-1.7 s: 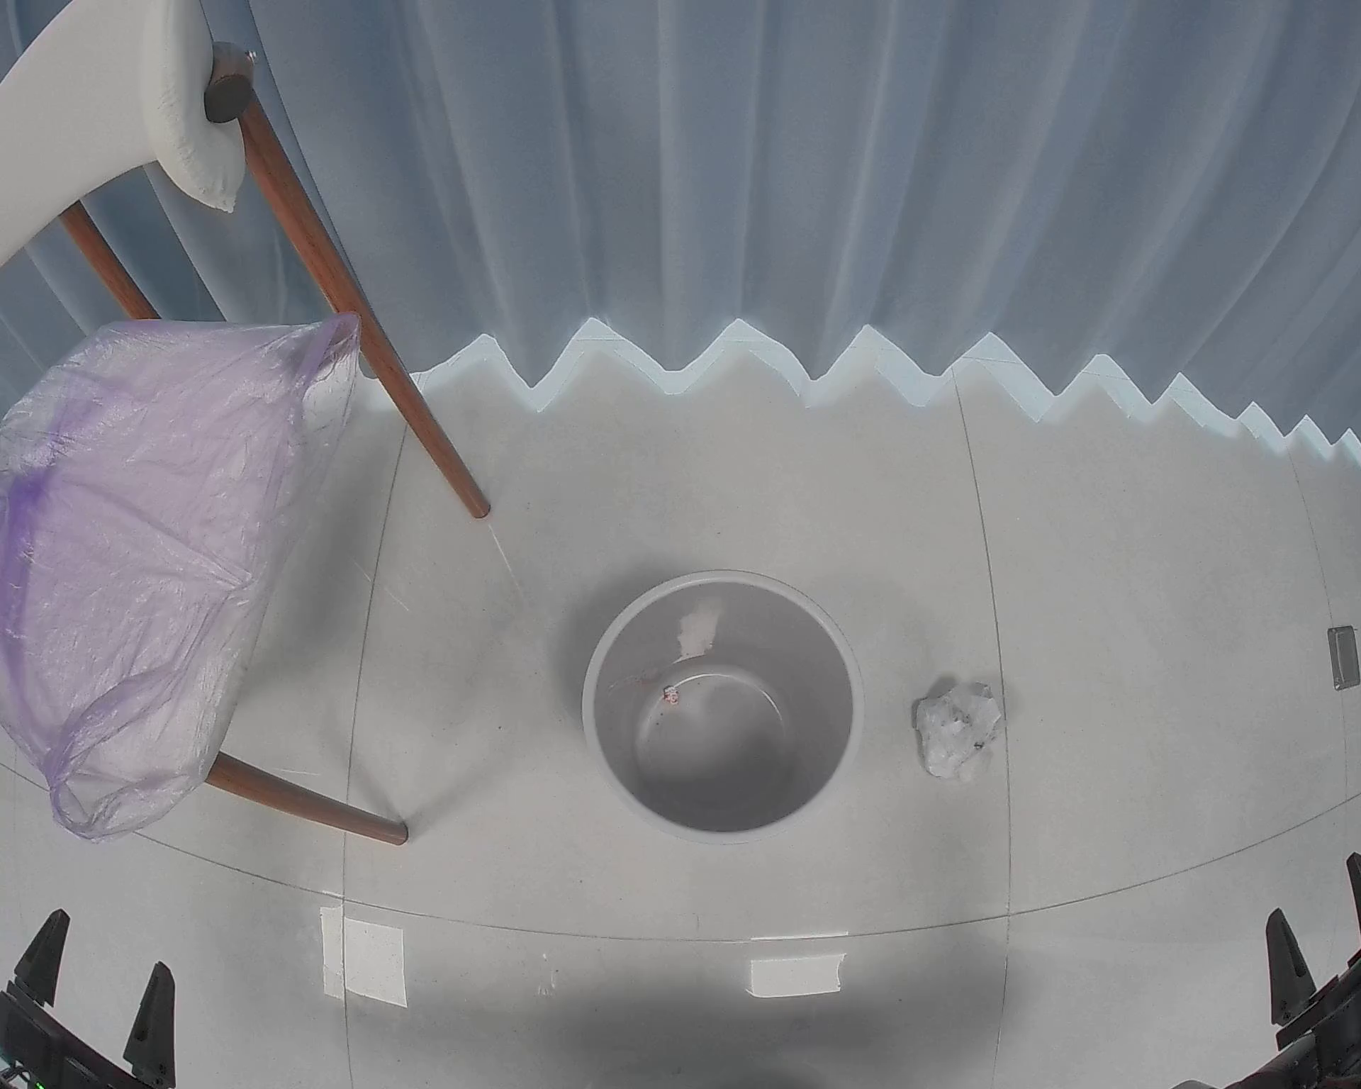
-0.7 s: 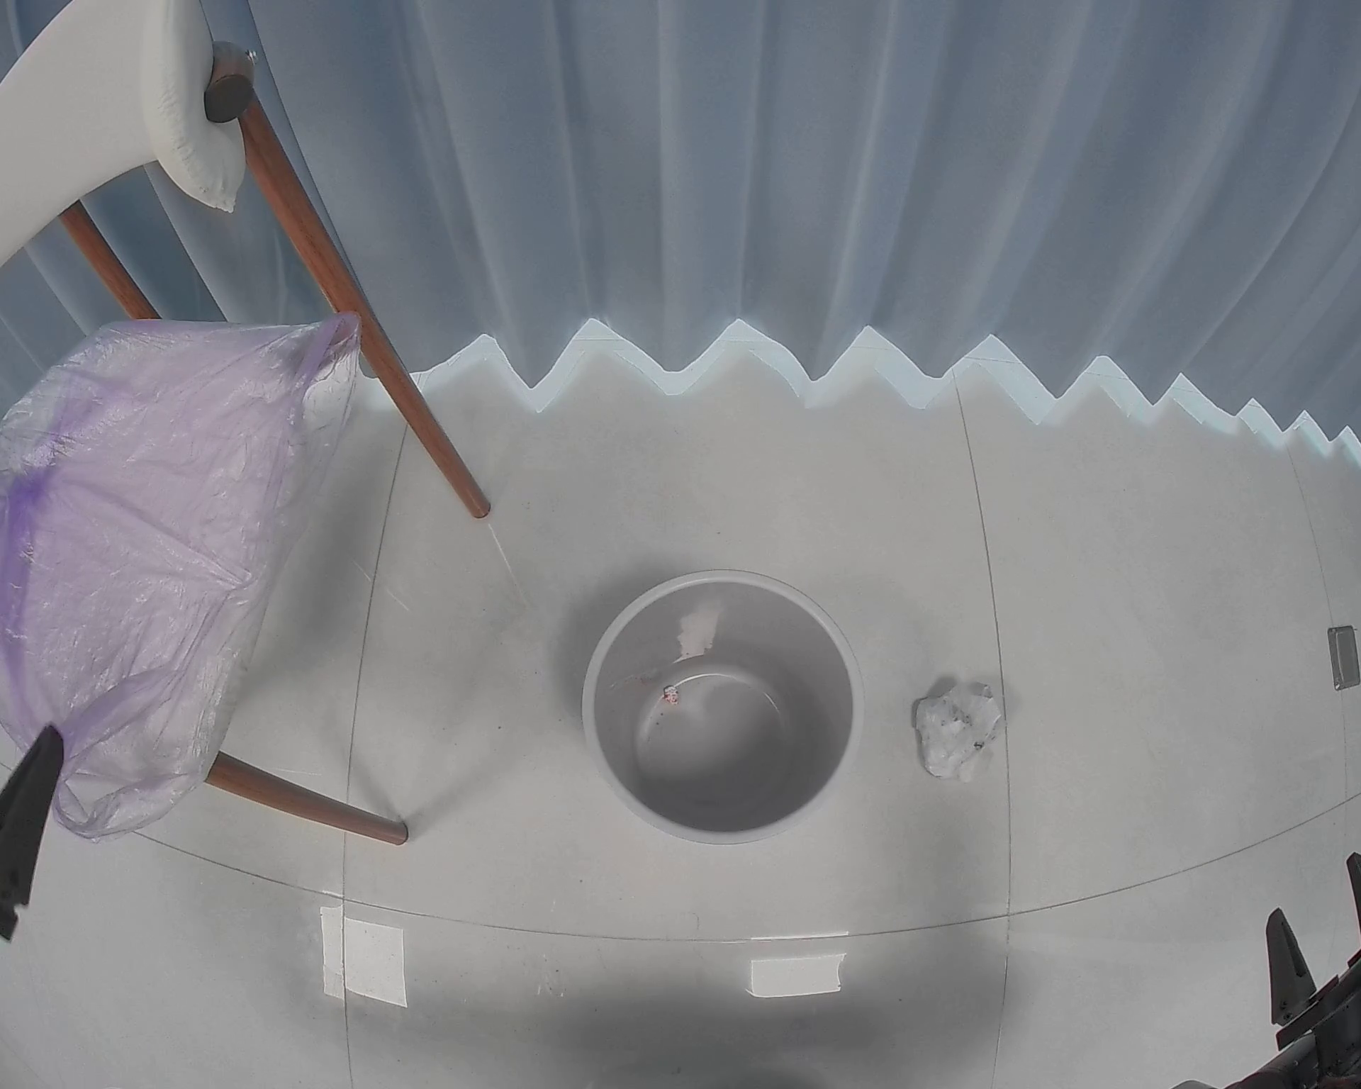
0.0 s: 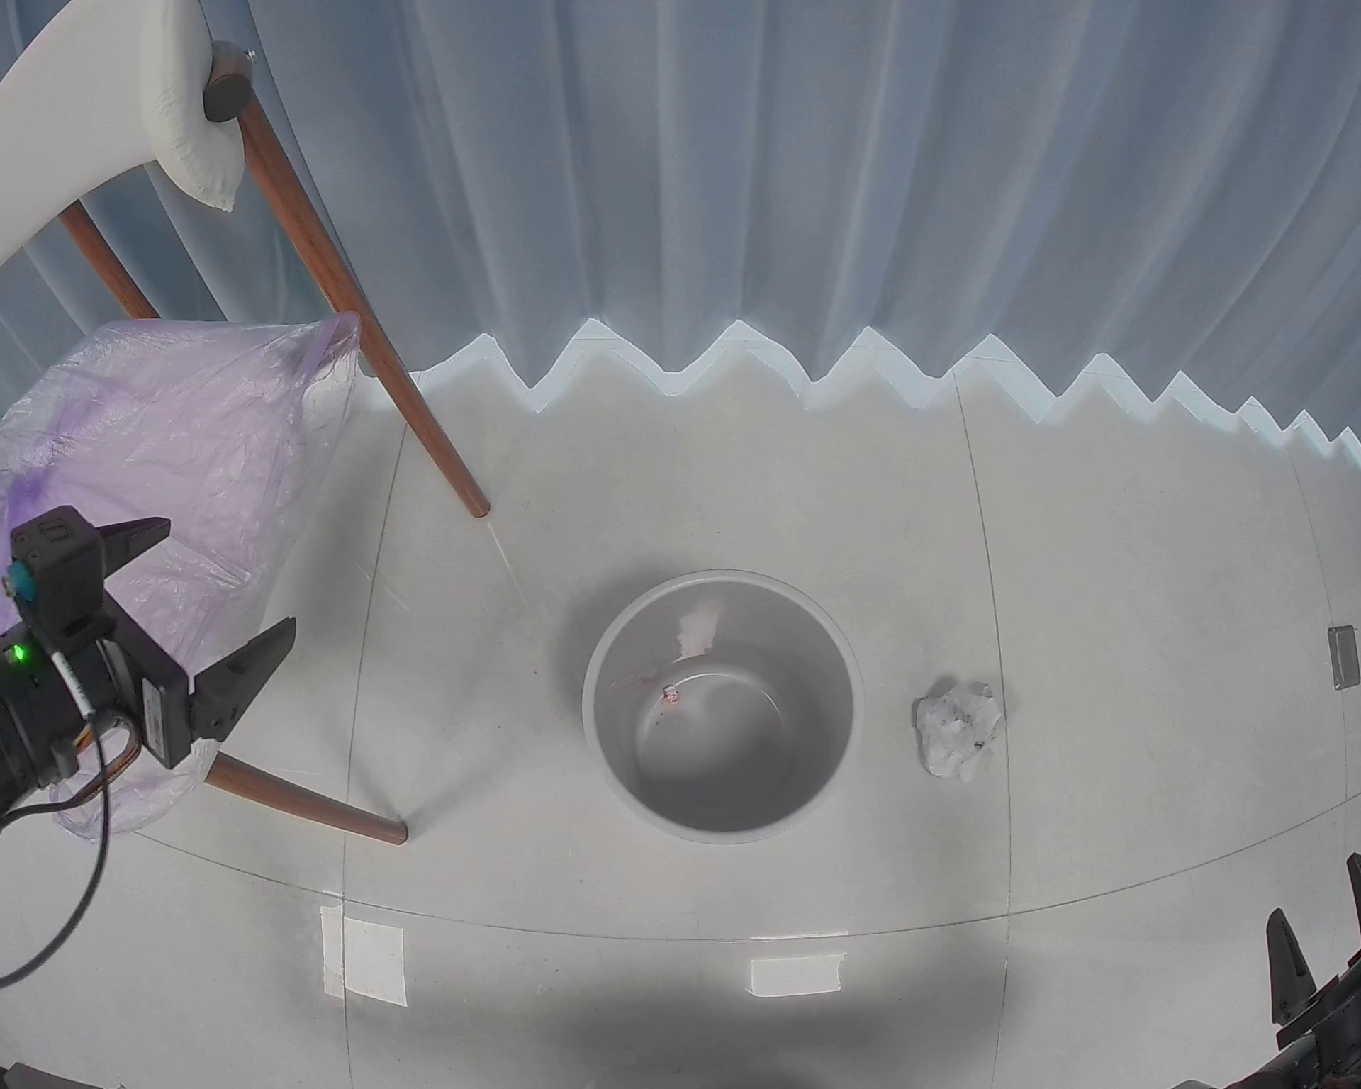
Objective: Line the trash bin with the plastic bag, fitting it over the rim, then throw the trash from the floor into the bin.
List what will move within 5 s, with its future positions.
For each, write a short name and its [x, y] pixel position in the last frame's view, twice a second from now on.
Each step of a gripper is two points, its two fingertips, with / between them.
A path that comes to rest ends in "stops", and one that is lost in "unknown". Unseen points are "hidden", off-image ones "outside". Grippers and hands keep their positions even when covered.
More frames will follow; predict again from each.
purple plastic bag: [153, 542] [153, 542] [153, 542] [155, 543] [152, 534] [143, 530] [158, 541] [205, 530] [565, 539] [656, 585] [665, 638]
robot's left gripper: [170, 529]/[288, 628] [164, 543]/[277, 648] [204, 534]/[307, 628] [272, 539]/[285, 551] [238, 509]/[243, 513] [136, 584]/[142, 586] [119, 531]/[121, 533] [129, 567]/[125, 574] [577, 925]/[576, 952] [750, 628]/[754, 638] [707, 463]/[711, 468]

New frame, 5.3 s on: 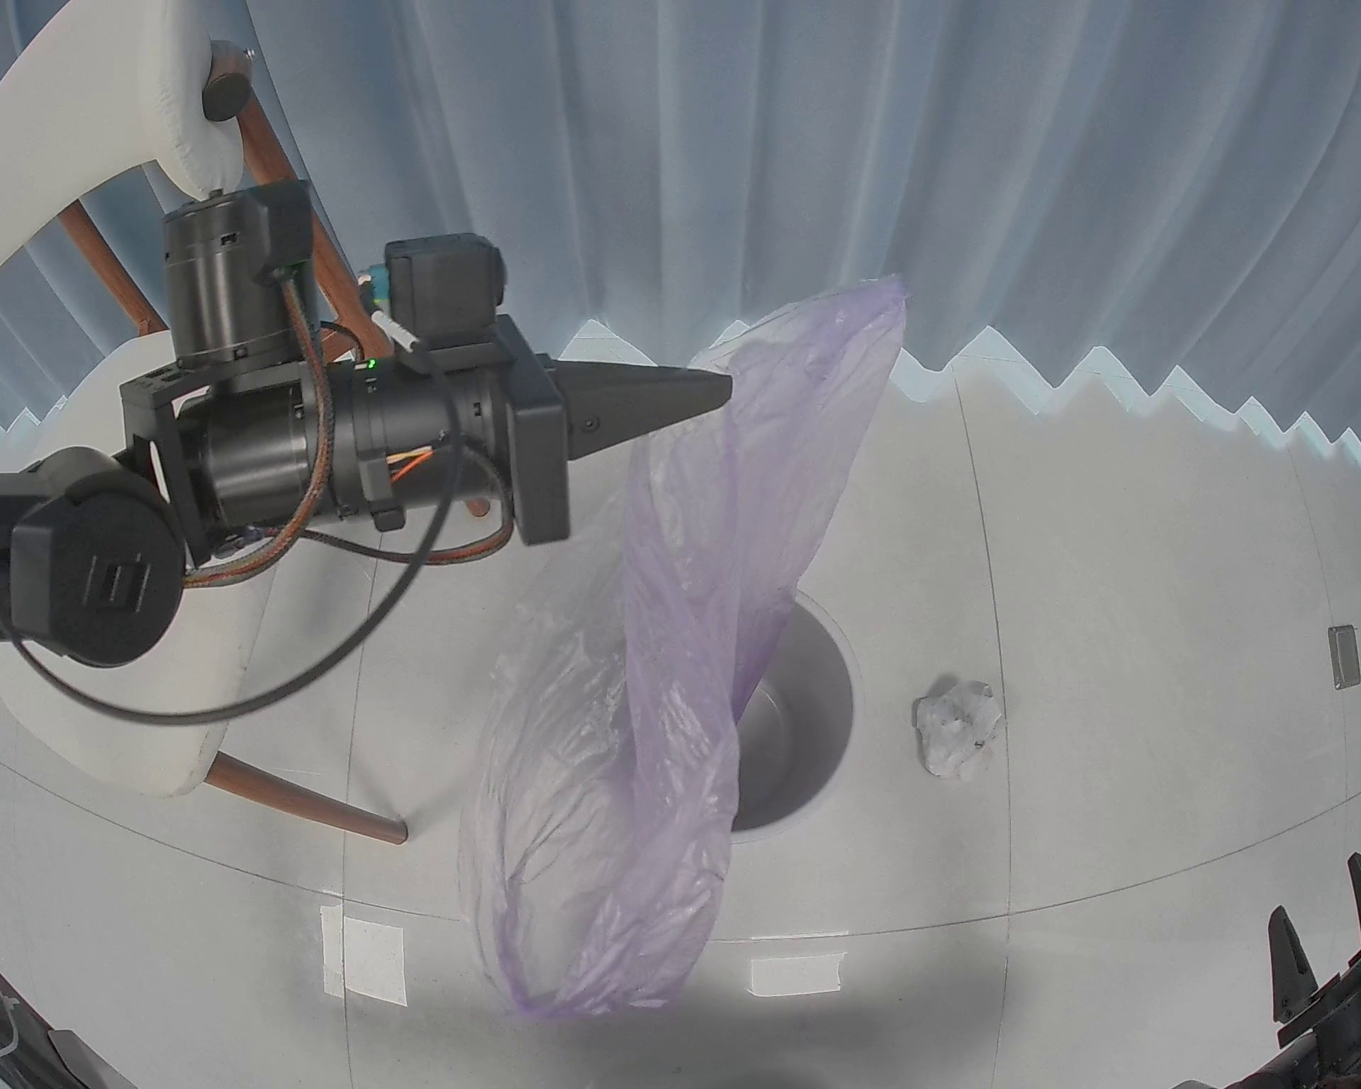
purple plastic bag: [670, 670] [663, 649] [712, 670] [702, 658] [691, 645] [695, 632] [722, 616] [748, 582] [726, 601] [716, 643] [731, 665]
robot's left gripper: [719, 385]/[724, 389] [756, 338]/[762, 339] [756, 453]/[761, 456] [725, 409]/[731, 411] [710, 372]/[716, 374] [719, 376]/[726, 378] [724, 386]/[731, 388] [728, 389]/[735, 390] [731, 438]/[737, 440] [708, 477]/[714, 479] [708, 621]/[714, 625]
robot's right gripper: [1279, 913]/[1351, 864] [1278, 914]/[1350, 865] [1325, 866]/outside [1198, 861]/[1247, 809] [956, 970]/[1017, 896] [757, 1056]/[760, 1051] [635, 934]/[640, 931] [783, 634]/[788, 634] [679, 738]/[685, 737] [678, 870]/[684, 868] [929, 776]/[934, 775]

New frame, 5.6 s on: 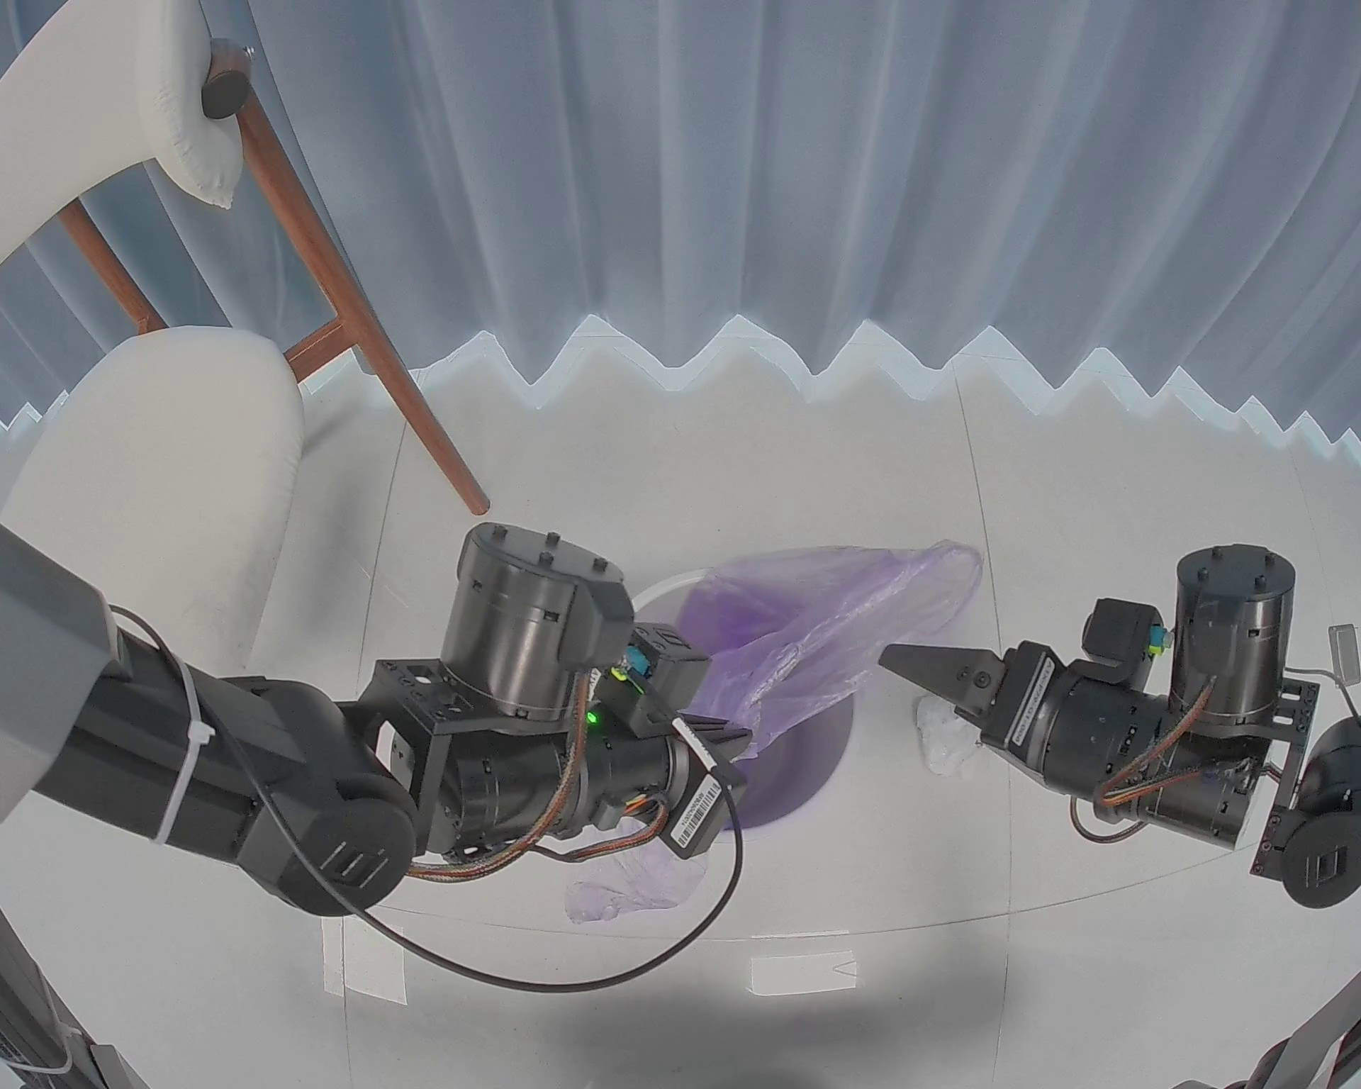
purple plastic bag: [749, 691] [751, 692] [754, 693] [757, 696] [761, 701] [766, 706] [771, 709] [781, 700] [781, 683] [740, 643] [743, 646]
robot's left gripper: [738, 734]/[744, 738] [732, 710]/[738, 714] [732, 702]/[737, 707] [736, 713]/[742, 717] [596, 645]/[720, 712] [479, 693]/[591, 753] [567, 696]/[670, 752] [642, 687]/[648, 689] [612, 701]/[617, 702] [647, 566]/[652, 564] [659, 584]/[664, 582]
robot's right gripper: [889, 662]/[962, 714] [842, 664]/[930, 716] [838, 679]/[926, 726] [855, 660]/[860, 663] [902, 664]/[907, 666] [935, 682]/[940, 683] [939, 671]/[943, 672] [953, 654]/[957, 656] [979, 619]/[982, 621] [937, 543]/[940, 543] [905, 579]/[963, 596]

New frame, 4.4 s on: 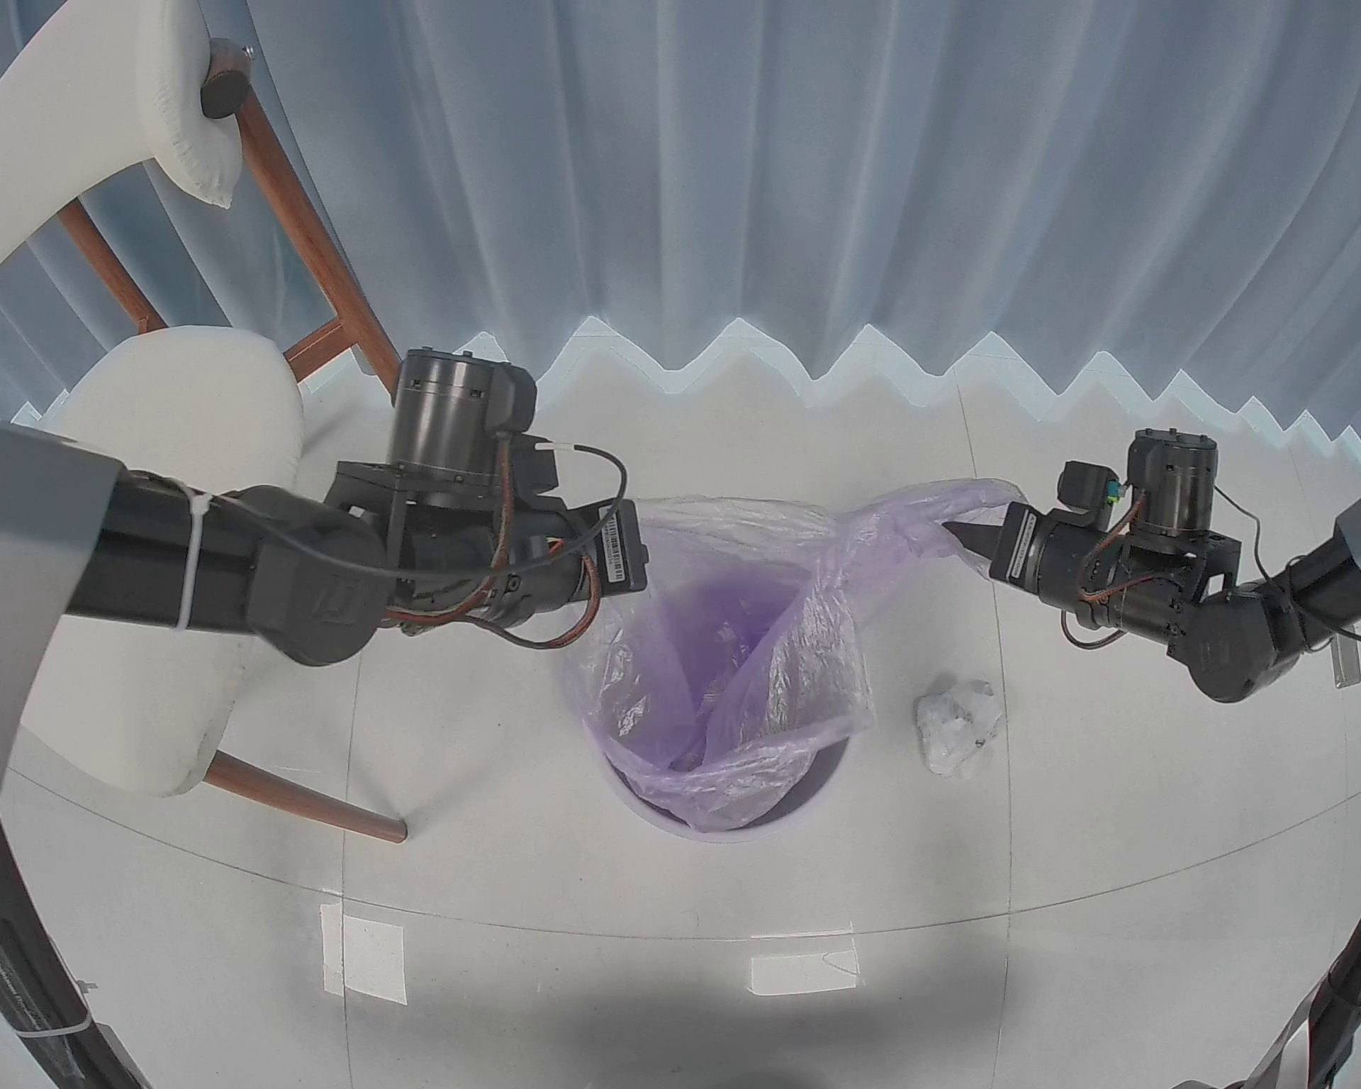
purple plastic bag: [740, 642] [740, 644] [753, 651] [759, 653] [766, 655] [791, 664] [776, 649] [756, 603] [749, 606] [741, 636] [733, 666]
robot's left gripper: [638, 559]/[643, 558] [658, 586]/[664, 584] [691, 580]/[697, 579] [706, 582]/[712, 581] [703, 585]/[709, 583] [548, 622]/[553, 622] [488, 590]/[493, 589] [531, 550]/[537, 549] [526, 604]/[531, 604] [521, 659]/[526, 659] [500, 728]/[505, 728]
robot's right gripper: [946, 536]/[950, 537] [896, 569]/[958, 583] [924, 615]/[975, 645] [830, 611]/[904, 643] [815, 622]/[868, 642] [978, 706]/[982, 707] [1001, 658]/[1005, 659] [952, 562]/[956, 564] [920, 607]/[925, 609] [917, 647]/[921, 648] [925, 724]/[929, 725]

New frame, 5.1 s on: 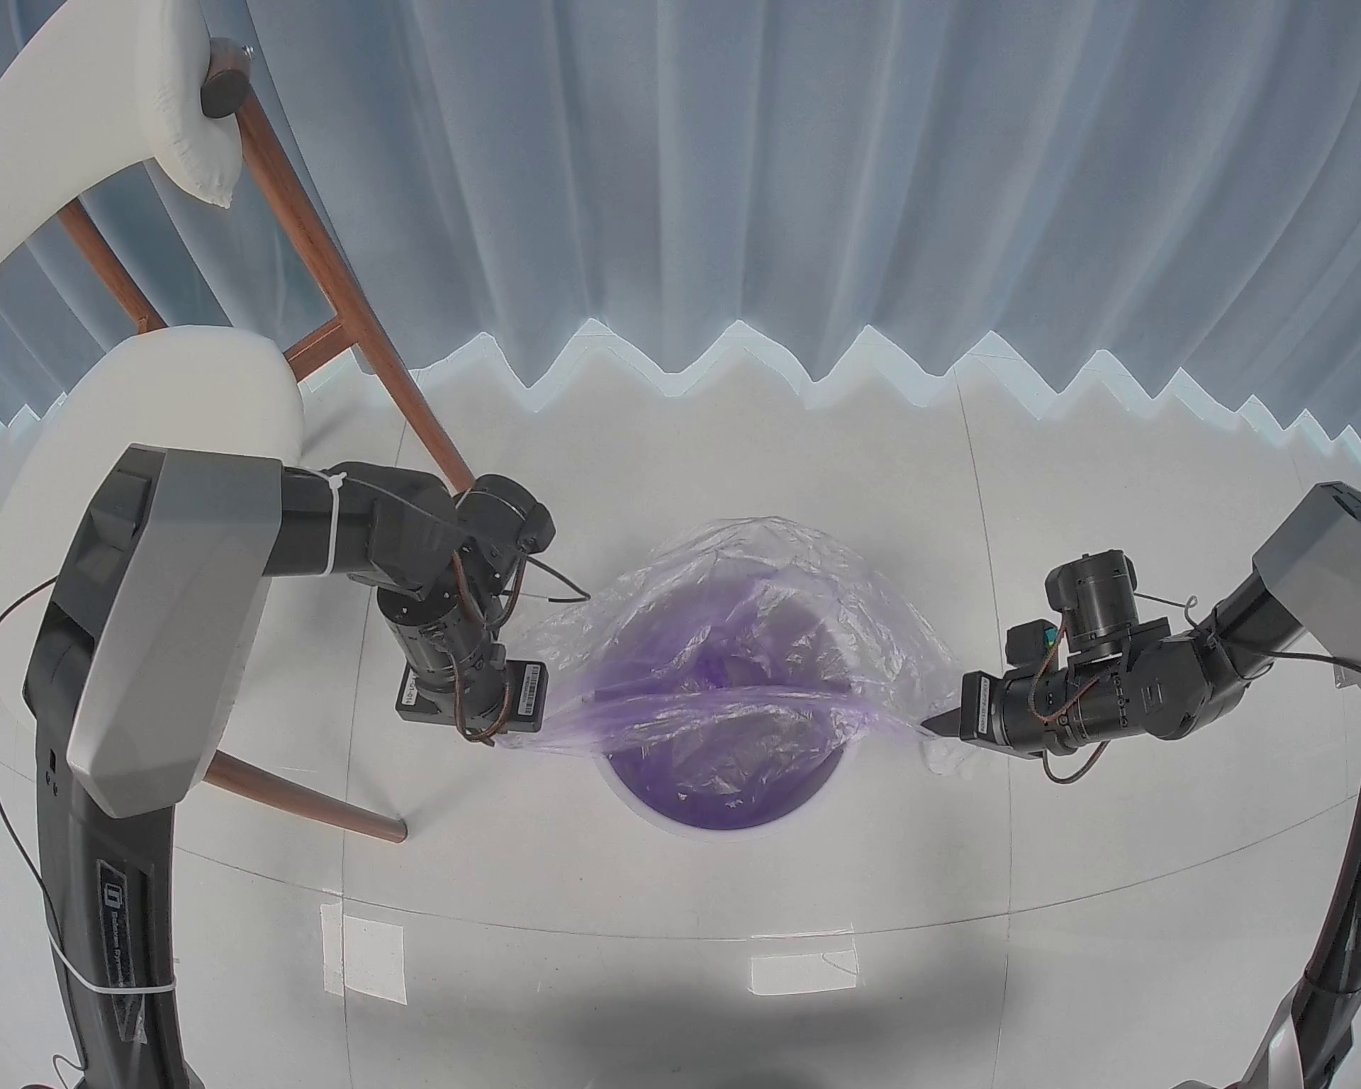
purple plastic bag: [732, 672] [749, 693] [742, 751] [722, 761] [717, 759] [716, 755] [715, 757] [723, 738] [737, 706] [761, 677] [761, 661]
gray round trash bin: [723, 704] [725, 704] [725, 704] [725, 704] [725, 704] [725, 704] [725, 704] [730, 689] [738, 664] [742, 673] [740, 676]
robot's left gripper: [496, 741]/[501, 742] [507, 767]/[512, 768] [504, 797]/[509, 799] [474, 780]/[477, 784] [491, 790]/[494, 793] [512, 775]/[515, 778] [538, 792]/[541, 795] [493, 779]/[496, 782] [519, 718]/[523, 721] [536, 711]/[540, 714] [544, 700]/[549, 703]
robot's right gripper: [927, 733]/[930, 734] [940, 795]/[944, 795] [938, 855]/[942, 855] [939, 845]/[944, 845] [938, 819]/[942, 819] [926, 789]/[930, 789] [931, 802]/[936, 802] [927, 802]/[932, 801] [950, 736]/[955, 737] [948, 706]/[953, 707] [939, 685]/[943, 685]

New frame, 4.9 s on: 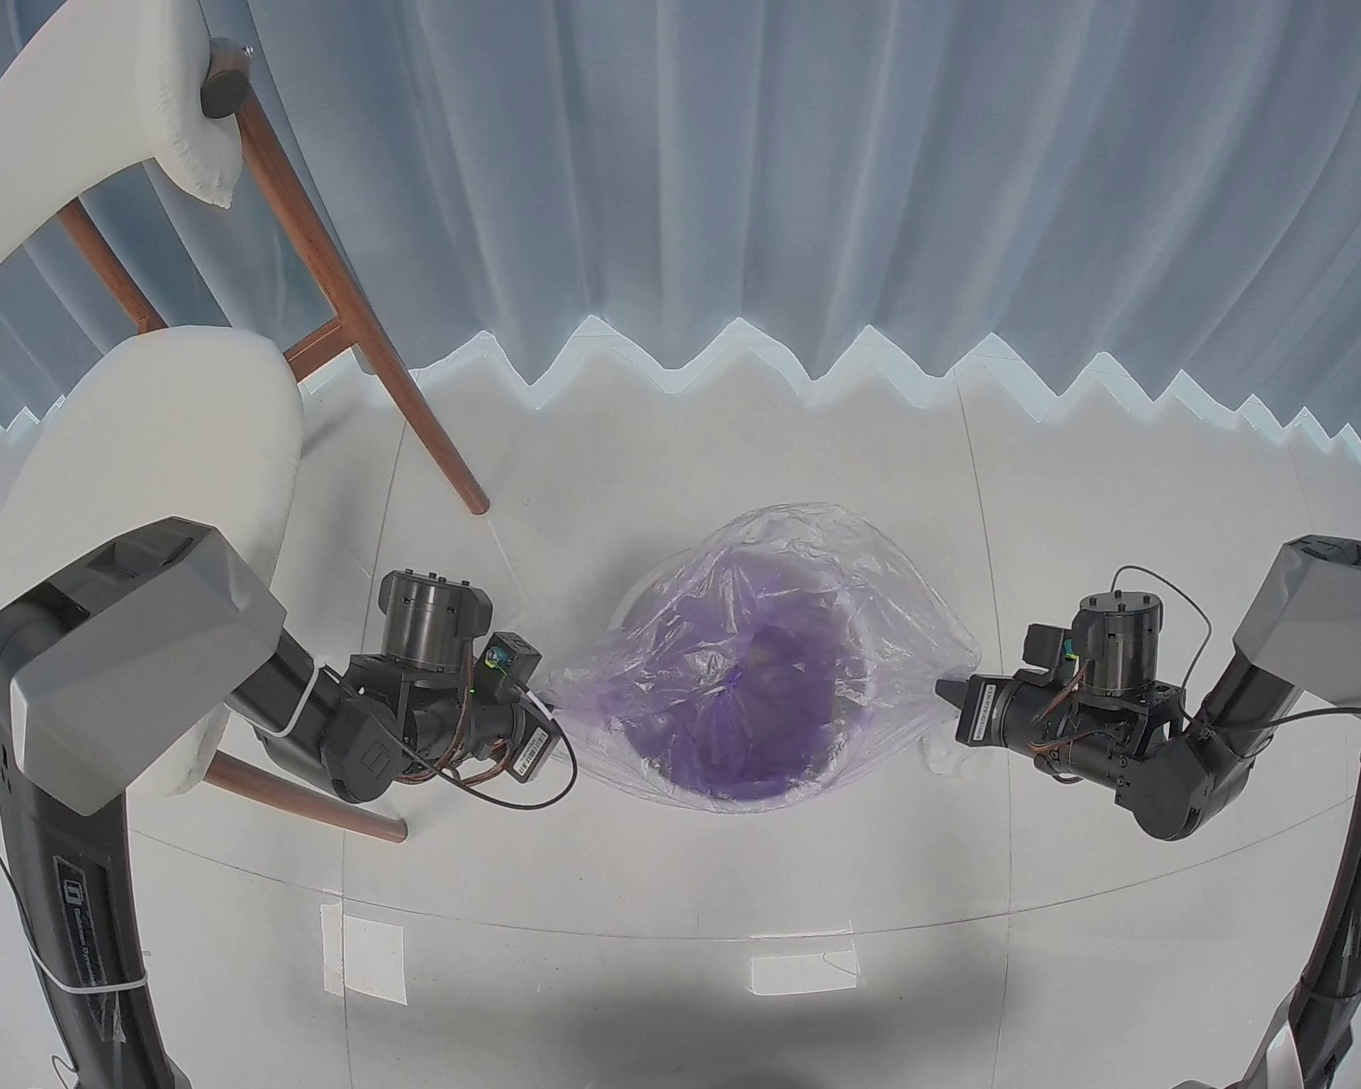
purple plastic bag: [761, 661] [761, 659] [761, 661] [759, 660] [759, 654] [758, 641] [755, 637] [753, 637] [751, 636] [745, 635] [740, 647]
robot's left gripper: [543, 705]/[547, 708] [511, 650]/[580, 699] [502, 618]/[586, 689] [591, 553]/[661, 643] [672, 590]/[675, 594] [657, 514]/[661, 517] [648, 528]/[651, 530] [636, 521]/[640, 523] [639, 518]/[643, 521] [628, 503]/[632, 505] [622, 524]/[626, 525]
robot's right gripper: [942, 689]/[946, 689] [933, 680]/[946, 680] [915, 679]/[990, 678] [920, 672]/[995, 671] [929, 653]/[1002, 650] [939, 665]/[1005, 658] [946, 630]/[990, 643] [941, 558]/[980, 585] [916, 592]/[937, 604] [916, 583]/[918, 584] [908, 613]/[911, 614]

